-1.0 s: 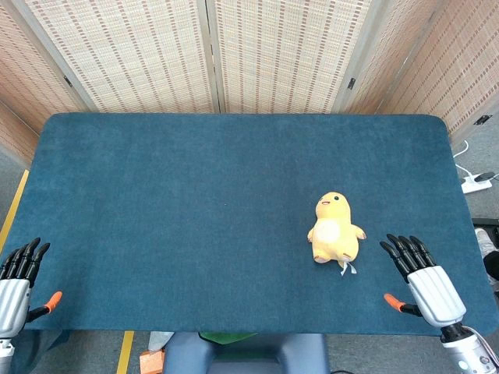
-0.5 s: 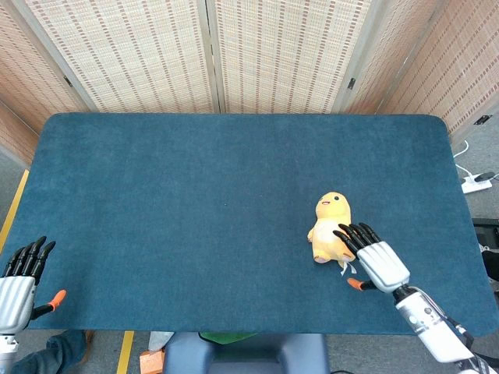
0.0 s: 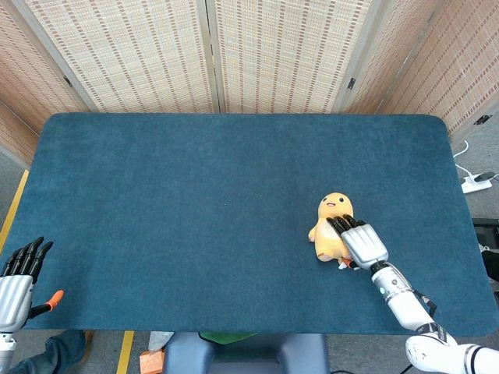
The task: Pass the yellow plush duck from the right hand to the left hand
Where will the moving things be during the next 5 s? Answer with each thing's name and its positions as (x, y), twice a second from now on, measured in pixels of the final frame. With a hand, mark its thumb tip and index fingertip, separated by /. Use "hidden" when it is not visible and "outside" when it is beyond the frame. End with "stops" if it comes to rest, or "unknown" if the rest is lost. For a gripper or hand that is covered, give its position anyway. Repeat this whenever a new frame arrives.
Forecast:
yellow plush duck: (334, 230) (294, 233) (222, 257) (214, 252) (214, 252) (214, 252) (214, 252) (195, 252) (143, 256) (116, 259) (119, 259)
left robot hand: (62, 291)/(52, 242) (63, 291)/(55, 242) (64, 293)/(57, 243) (64, 293)/(56, 243) (103, 298)/(107, 249) (165, 298)/(184, 254) (204, 288)/(226, 251) (202, 285)/(219, 255) (149, 289)/(165, 262) (127, 288)/(146, 255) (129, 294)/(146, 249)
right robot hand: (342, 260)/(327, 220) (308, 260)/(289, 227) (244, 281)/(216, 252) (239, 282)/(211, 243) (297, 291)/(283, 244) (363, 297)/(366, 243) (380, 303)/(385, 247) (383, 308)/(385, 251) (372, 311)/(369, 256) (365, 312)/(359, 256) (366, 316)/(362, 259)

